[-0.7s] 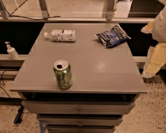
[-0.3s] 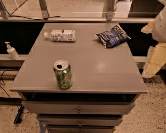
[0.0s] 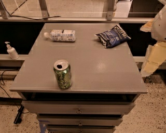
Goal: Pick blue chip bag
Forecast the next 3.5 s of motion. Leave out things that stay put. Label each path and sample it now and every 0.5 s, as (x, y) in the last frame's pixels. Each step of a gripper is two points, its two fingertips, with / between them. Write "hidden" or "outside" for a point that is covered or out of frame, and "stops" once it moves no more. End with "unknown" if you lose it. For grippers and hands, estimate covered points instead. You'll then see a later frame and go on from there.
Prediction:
blue chip bag: (113, 37) (113, 37) (113, 37) (113, 37) (113, 37) (112, 36) (110, 36) (109, 35)
robot gripper with yellow fingers: (144, 75)/(141, 29) (130, 64)/(132, 25) (120, 54)/(127, 21) (113, 47)/(123, 19) (107, 44)/(118, 21) (107, 41)/(115, 24) (107, 39)/(111, 27) (107, 37)/(109, 29)

